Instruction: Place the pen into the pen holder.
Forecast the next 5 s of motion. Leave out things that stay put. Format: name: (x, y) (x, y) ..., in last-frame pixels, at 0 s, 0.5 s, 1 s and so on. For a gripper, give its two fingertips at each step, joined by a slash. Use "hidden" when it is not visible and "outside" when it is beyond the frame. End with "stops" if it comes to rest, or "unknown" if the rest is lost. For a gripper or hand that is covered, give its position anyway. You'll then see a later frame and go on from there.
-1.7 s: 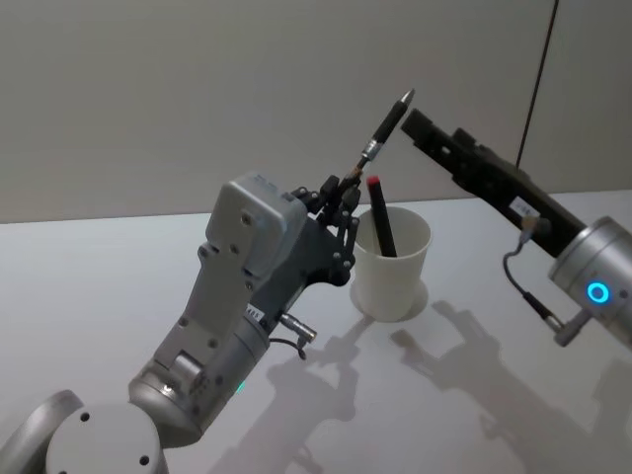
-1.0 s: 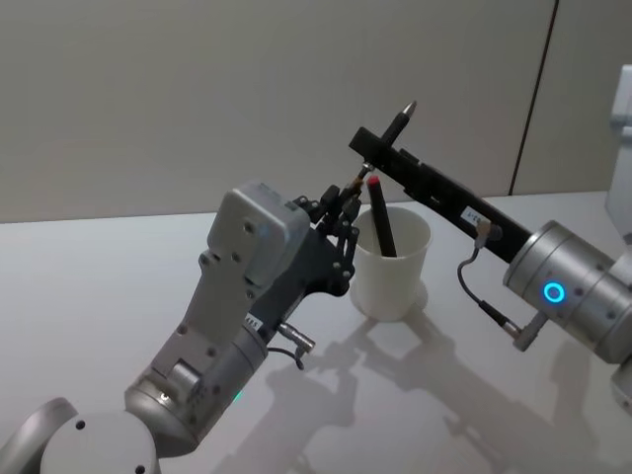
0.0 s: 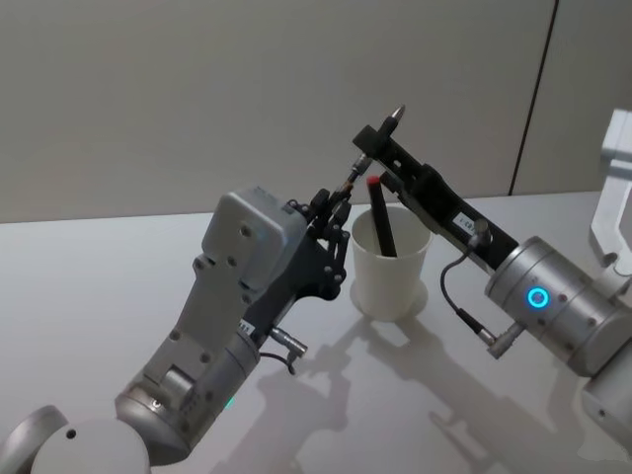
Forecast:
black ballpoint pen with silver tip: (354, 176) (354, 177) (355, 178) (356, 180) (357, 181) (357, 183) (357, 184) (362, 177) (374, 158) (393, 135) (437, 97)
robot's left gripper: (324, 200)/(339, 209) (325, 202)/(339, 211) (324, 203)/(339, 212) (327, 204)/(341, 213) (327, 205)/(341, 214) (328, 205)/(342, 214) (328, 205)/(342, 215) (322, 198)/(350, 217) (306, 187)/(368, 228) (299, 184)/(373, 233) (295, 184)/(370, 232)
robot's right gripper: (364, 132)/(388, 169) (357, 128)/(378, 168) (351, 124)/(371, 165) (348, 124)/(368, 165) (347, 129)/(363, 160) (353, 140)/(359, 153) (356, 145)/(359, 151) (356, 146)/(359, 151) (358, 141)/(361, 147) (395, 90)/(399, 96) (459, 28)/(466, 32)

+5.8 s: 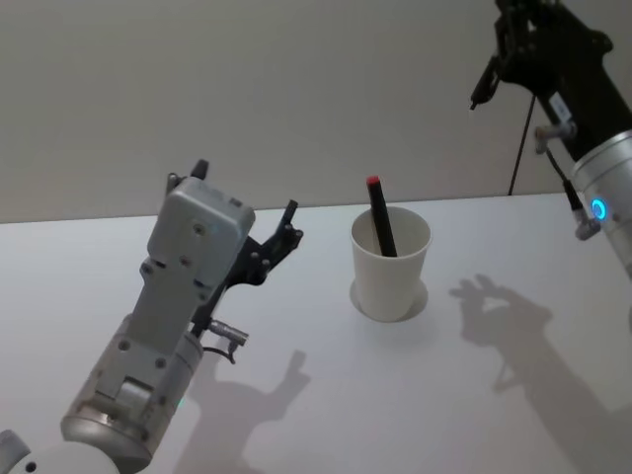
black ballpoint pen with silver tip: (508, 35) (468, 85) (429, 136) (397, 164) (391, 209) (387, 236) hidden (409, 253) stops
robot's left gripper: (201, 168)/(283, 207) (166, 164)/(253, 200) (157, 163)/(244, 198) (153, 162)/(241, 198) (153, 162)/(241, 198) (152, 162)/(241, 198) (152, 162)/(241, 198) (152, 162)/(241, 198) (152, 162)/(241, 198) (152, 162)/(241, 198) (178, 166)/(261, 201)
robot's right gripper: outside (462, 51)/(474, 48) (412, 108)/(422, 104) (380, 134)/(390, 130) (368, 149)/(378, 145) (347, 158)/(387, 141) (338, 160)/(404, 132) (404, 99)/(478, 71) (508, 31)/(598, 3) (553, 1)/outside (539, 47)/(629, 21)

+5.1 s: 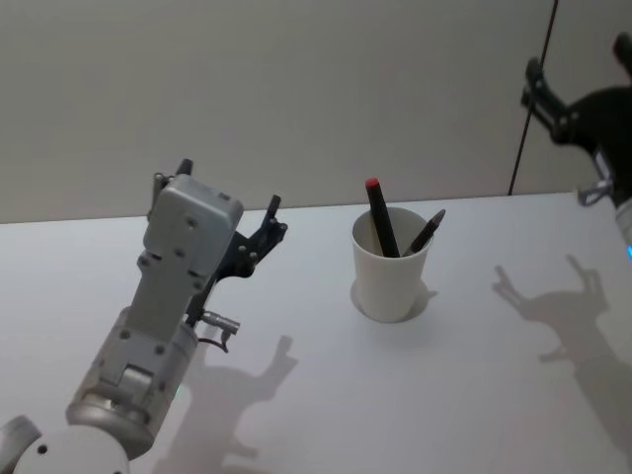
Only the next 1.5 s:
robot's left gripper: (190, 168)/(271, 203) (236, 172)/(307, 206) (258, 169)/(323, 202) (262, 167)/(326, 199)
robot's right gripper: (530, 72)/(616, 47) (496, 180)/(568, 157) (486, 219)/(553, 198) (486, 219)/(553, 198)

